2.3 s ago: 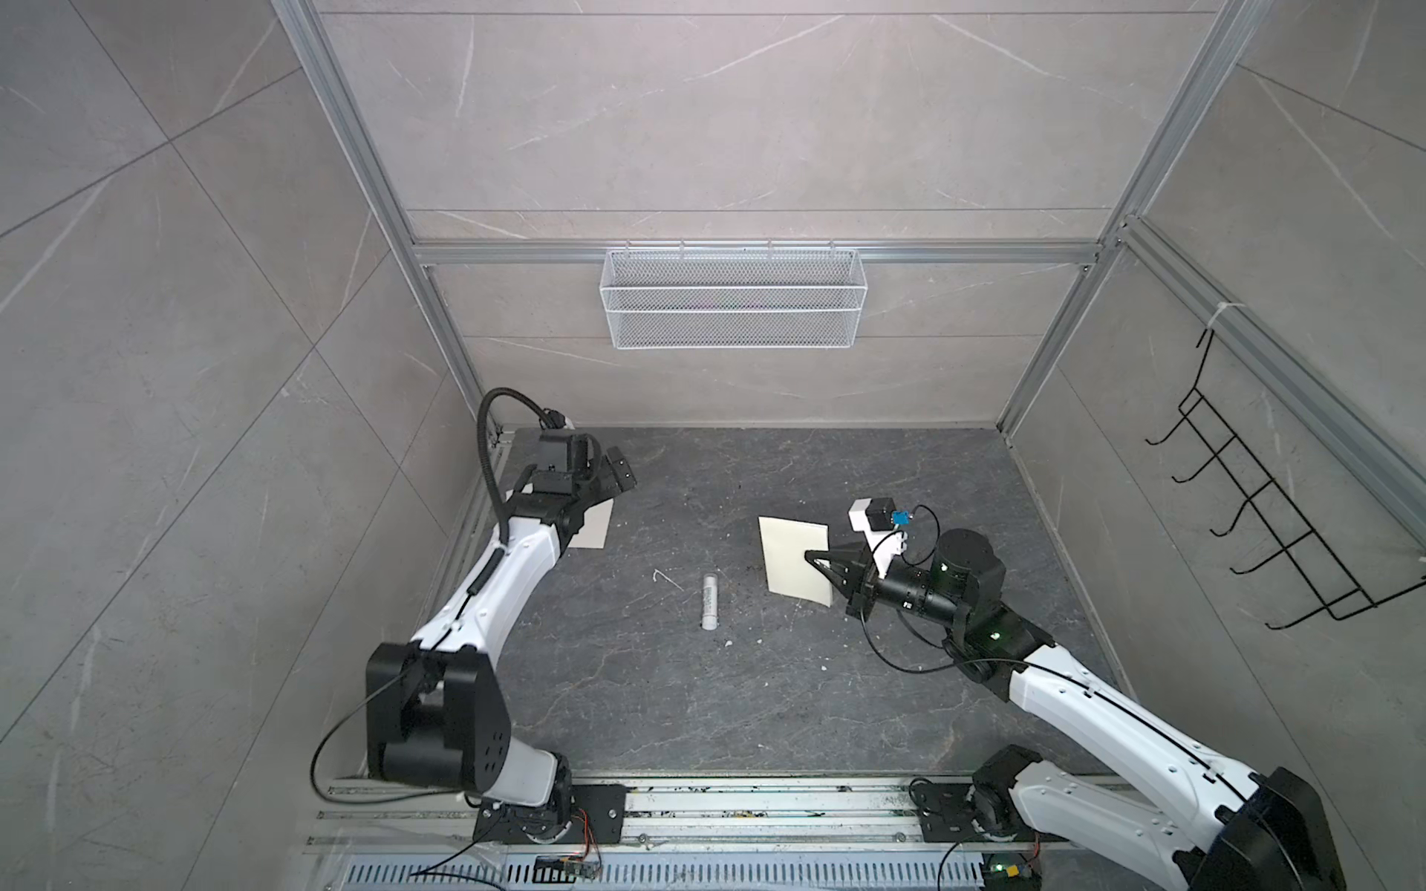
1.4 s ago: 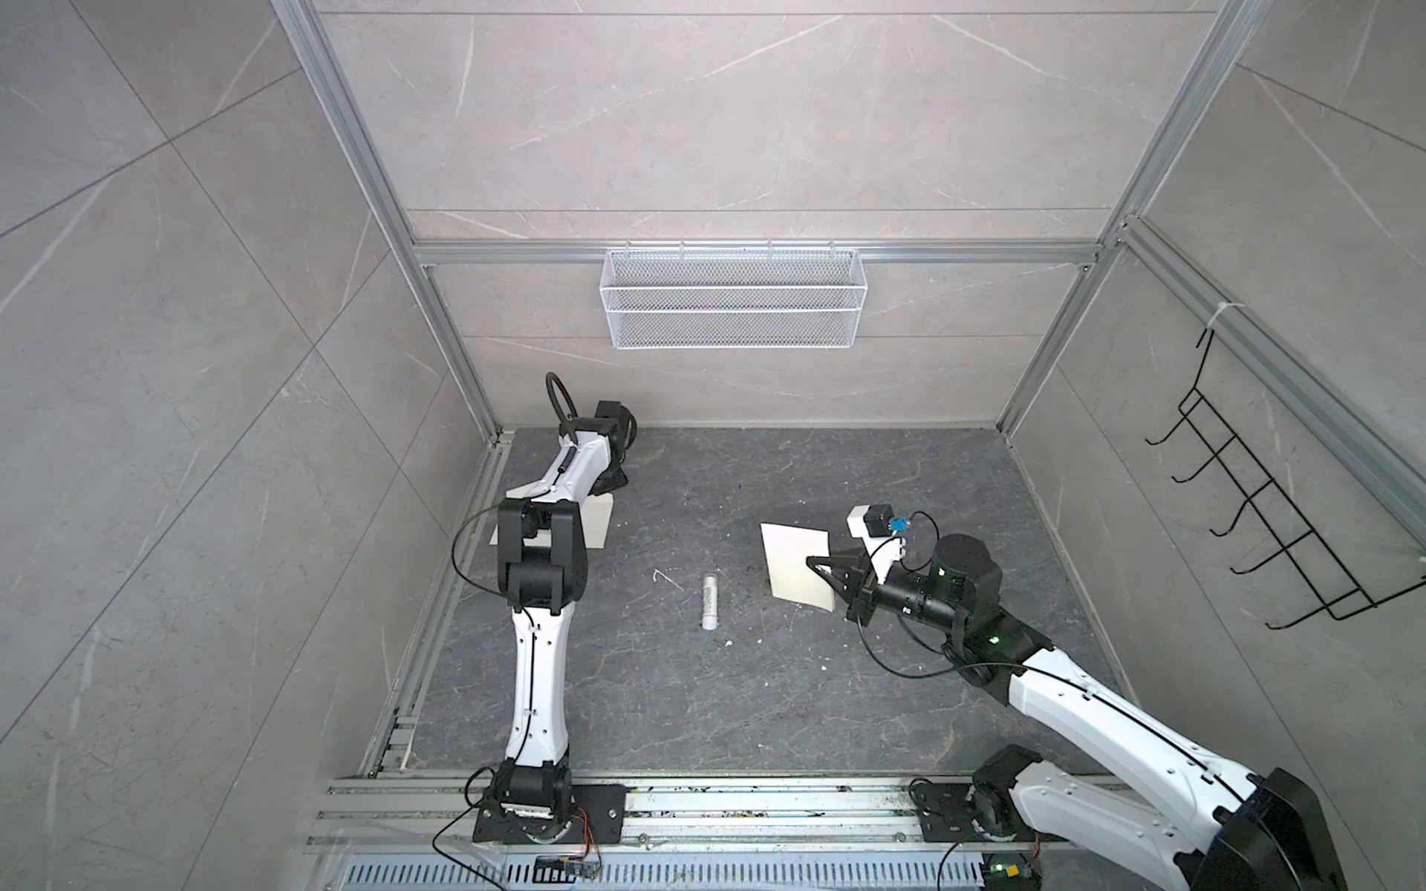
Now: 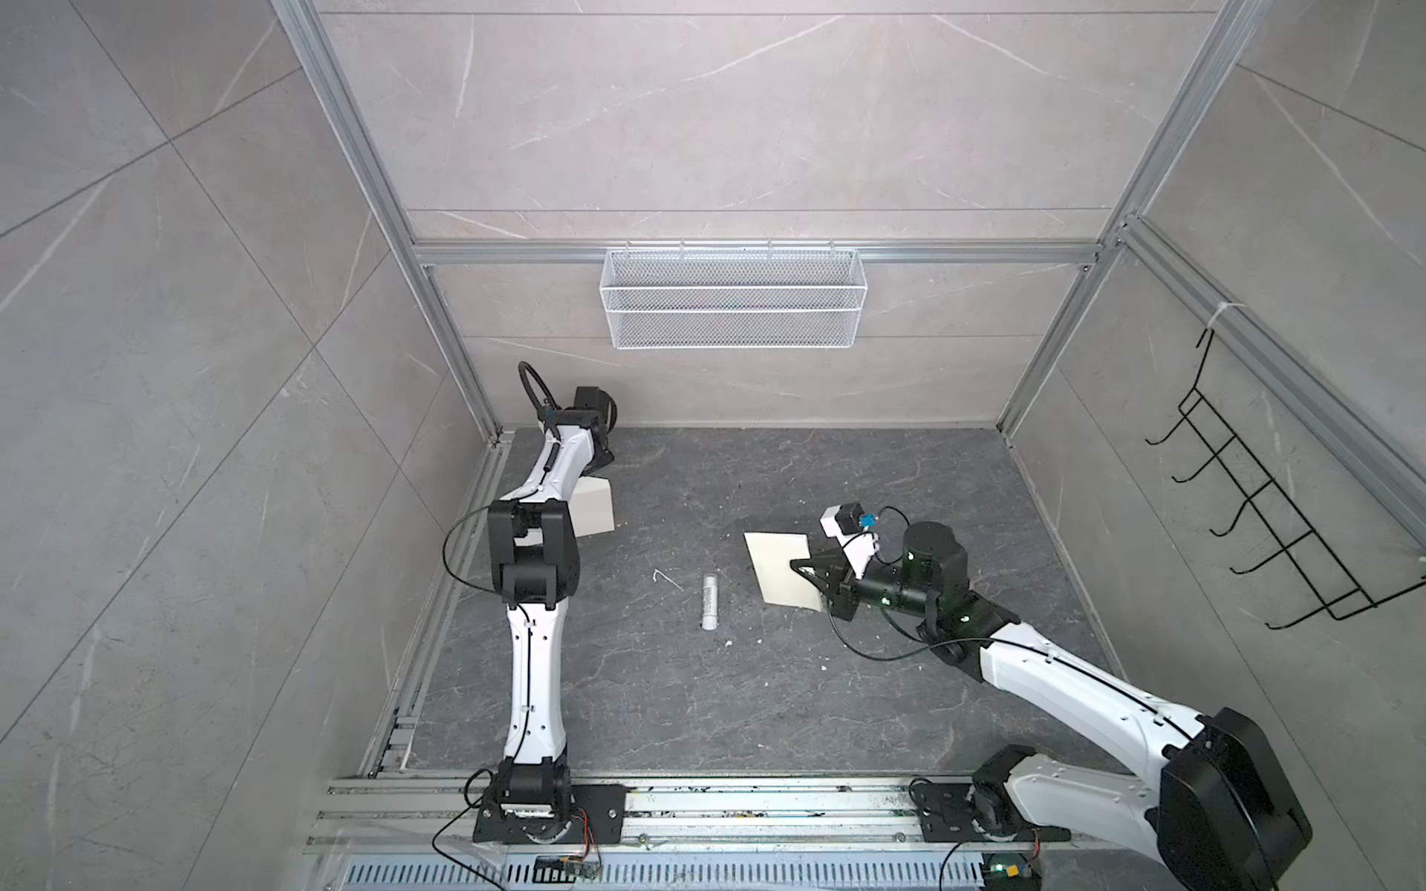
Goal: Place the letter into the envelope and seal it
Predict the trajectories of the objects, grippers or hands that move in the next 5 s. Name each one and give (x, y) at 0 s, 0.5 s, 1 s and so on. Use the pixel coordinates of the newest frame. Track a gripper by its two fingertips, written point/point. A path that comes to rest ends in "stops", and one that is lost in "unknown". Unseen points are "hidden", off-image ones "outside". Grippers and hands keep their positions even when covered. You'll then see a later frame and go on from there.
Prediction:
cream folded letter: (784, 570) (775, 570) (776, 565) (819, 554) (904, 546) (922, 552) (928, 561) (920, 564) (892, 558) (864, 553) (857, 549)
cream envelope: (559, 510) (554, 513) (548, 515) (588, 502) (717, 500) (769, 533) (794, 565) (809, 584) stops
robot's left gripper: (549, 483)/(586, 462) (548, 496)/(578, 476) (562, 491)/(563, 490) (573, 476)/(574, 475) (741, 492)/(742, 492) (831, 538)/(832, 538) (838, 558)/(839, 558) (827, 570)/(856, 567) (758, 545)/(817, 549) (765, 604)/(813, 611) (769, 614)/(814, 615)
robot's right gripper: (791, 564)/(791, 563) (782, 563)/(783, 562) (779, 563)/(779, 563) (819, 542)/(820, 542) (915, 541)/(917, 540) (925, 554)/(927, 553) (936, 554)/(937, 553) (933, 556)/(934, 556) (897, 543)/(898, 543) (867, 543)/(868, 543) (862, 534)/(862, 534)

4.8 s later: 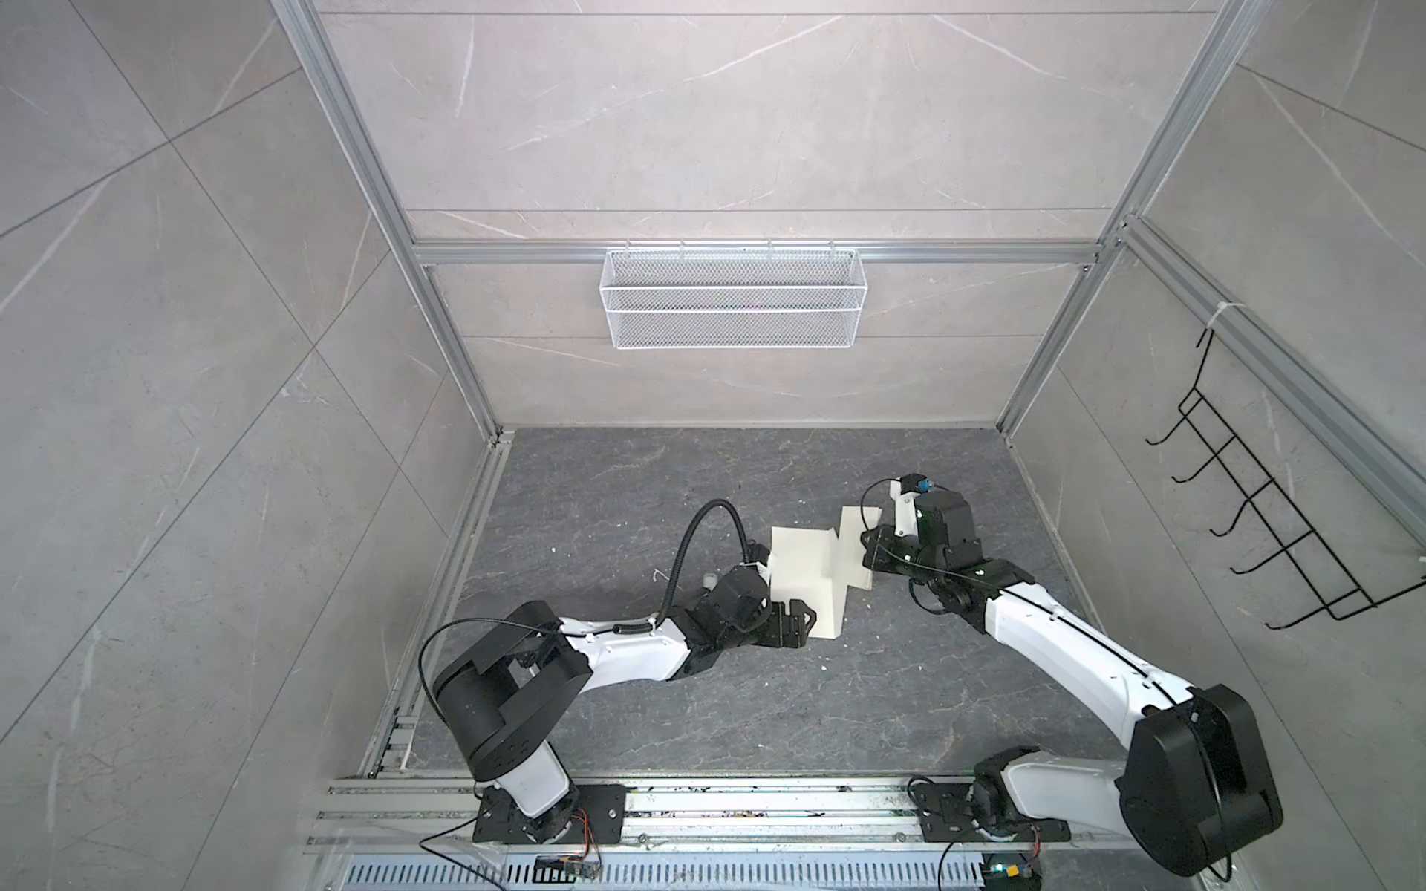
cream folded letter: (858, 548) (856, 552) (852, 558) (846, 565) (837, 573) (832, 576) (831, 579) (831, 578) (831, 577) hidden hidden
robot's left gripper: (768, 613)/(814, 617) (768, 617)/(813, 616) (768, 620)/(803, 618) (771, 617)/(801, 615) (773, 614)/(803, 611) (765, 595)/(795, 590) (771, 579)/(799, 574) (782, 573)/(807, 569) stops
robot's right gripper: (862, 537)/(863, 537) (862, 539)/(863, 539) (862, 548)/(862, 549) (858, 555)/(859, 555) (851, 568)/(852, 568) (845, 569)/(846, 569) (842, 571)/(843, 571) (836, 571)/(837, 571) (834, 571)/(835, 571) (828, 571)/(848, 575) (827, 564)/(857, 570)

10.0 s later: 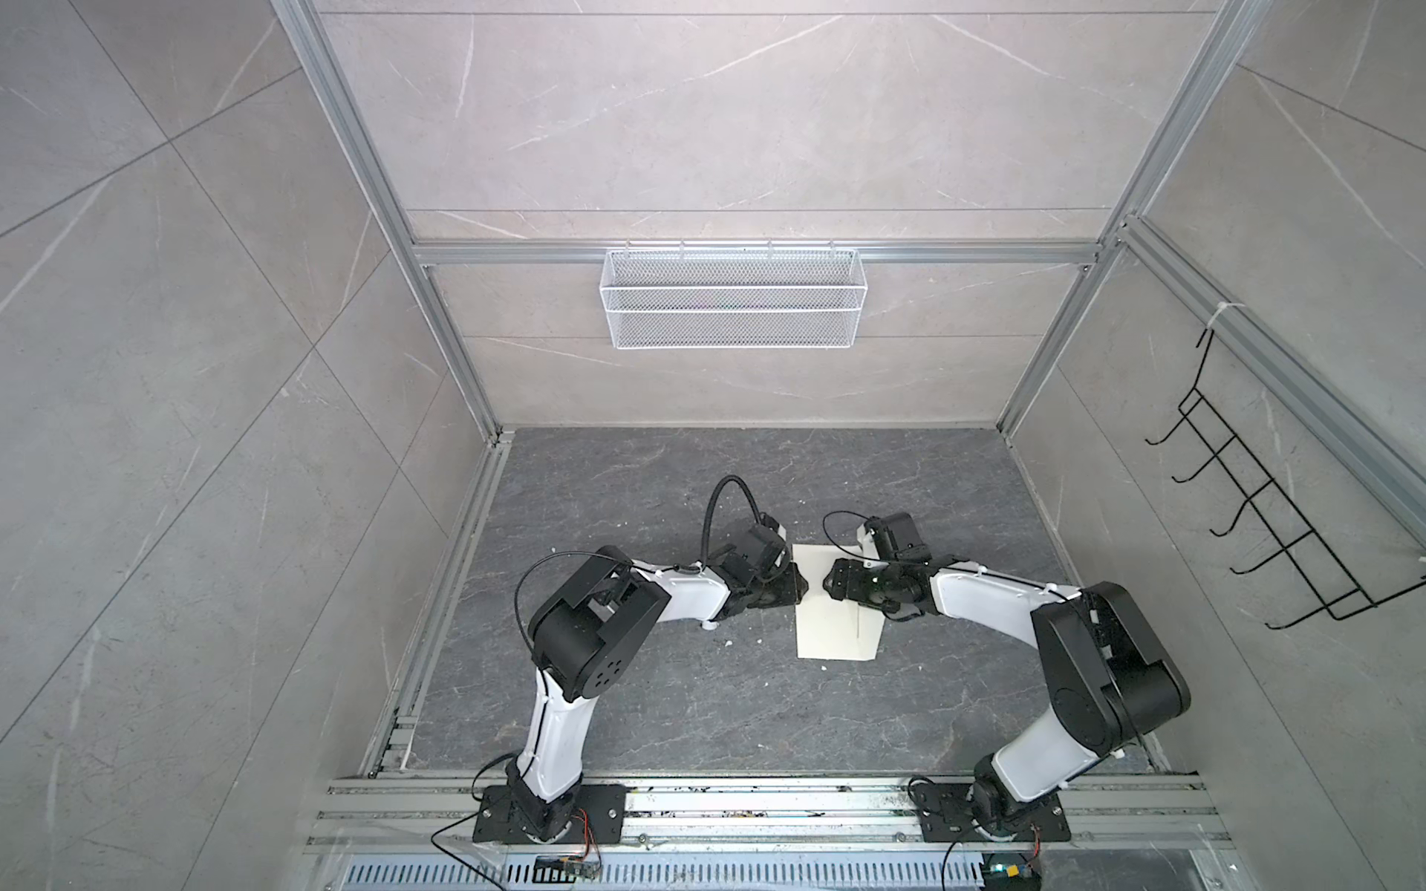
cream envelope: (838, 601) (838, 601) (837, 601) (833, 601) (833, 601) (833, 601) (829, 557) (835, 546) (820, 579) (808, 589) (807, 590)
robot's left gripper: (796, 590)/(809, 588) (797, 587)/(810, 585) (797, 587)/(810, 585) (779, 562)/(809, 562) (709, 536)/(764, 549) (687, 556)/(742, 569) (677, 559)/(732, 571) (671, 570)/(725, 582) (661, 580)/(713, 591) (664, 587)/(715, 597) (717, 584)/(759, 605)
robot's right gripper: (824, 585)/(857, 594) (817, 580)/(848, 590) (816, 577)/(846, 588) (829, 549)/(870, 559) (853, 555)/(898, 565) (855, 594)/(869, 599) (857, 552)/(858, 553) (858, 571)/(858, 573) (829, 599)/(830, 600) (822, 571)/(840, 613) (837, 532)/(884, 555)

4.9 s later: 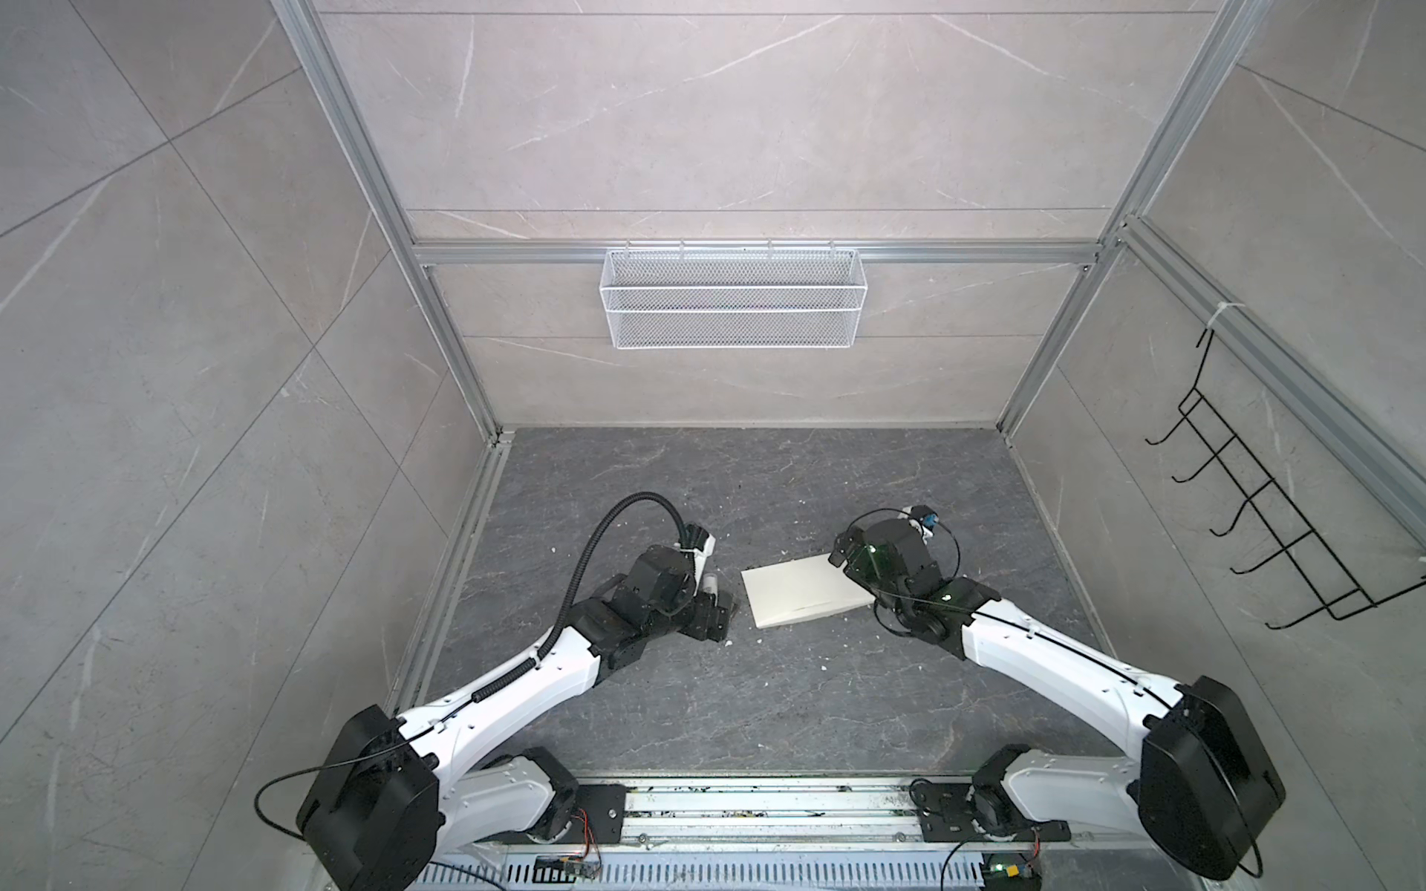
robot's left gripper: (695, 589)/(740, 605) (810, 590)/(835, 622) (834, 603)/(846, 627) (829, 611)/(833, 621) (823, 623)/(824, 624) (808, 631)/(809, 632) (795, 619)/(802, 651) (720, 559)/(756, 584) (686, 591)/(724, 602) (686, 609)/(719, 617) (692, 609)/(719, 615)
robot's right gripper: (838, 539)/(881, 569) (887, 535)/(933, 554) (905, 548)/(947, 570) (905, 553)/(945, 575) (905, 553)/(945, 576) (903, 555)/(942, 577) (900, 556)/(939, 577) (893, 559)/(929, 576) stops

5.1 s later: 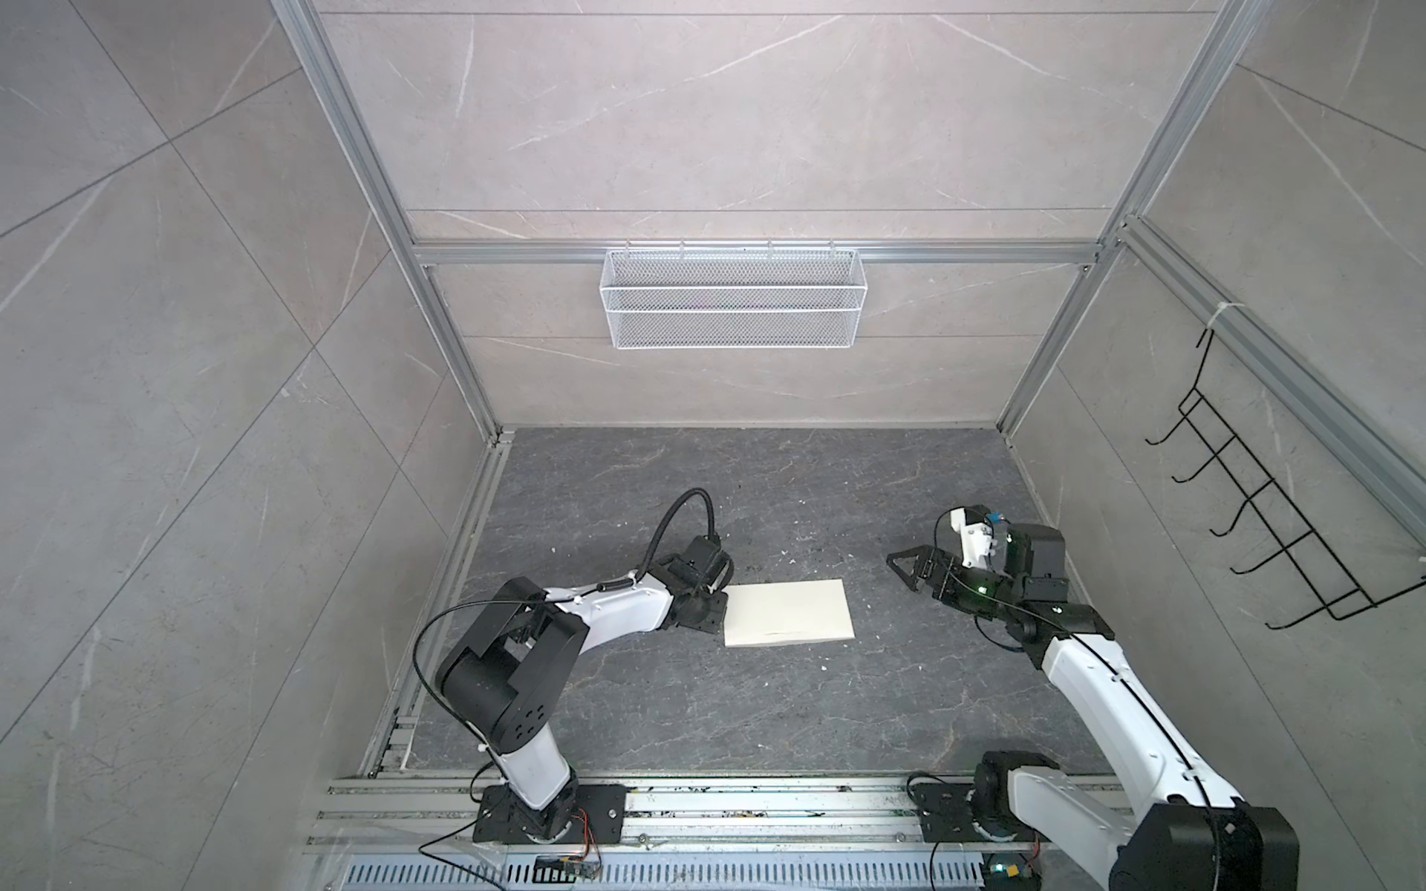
white glue stick: hidden hidden (722, 570) (733, 586) (737, 596) stops
clear glue stick cap: hidden hidden (735, 552) (749, 570) (755, 584) (755, 586) (755, 586) (771, 579) (798, 550) hidden hidden
robot's left gripper: (695, 609)/(716, 614) (703, 596)/(715, 600) (715, 574)/(726, 584) (729, 587)/(738, 599) (737, 596)/(744, 610) stops
robot's right gripper: (888, 559)/(922, 574) (887, 557)/(920, 570) (851, 551)/(879, 550) (779, 579)/(810, 564) (754, 584)/(774, 572) (751, 585)/(759, 581) (752, 585)/(760, 581) (768, 579)/(776, 574) (795, 550)/(804, 547) (832, 524)/(843, 523) (834, 530)/(845, 530)

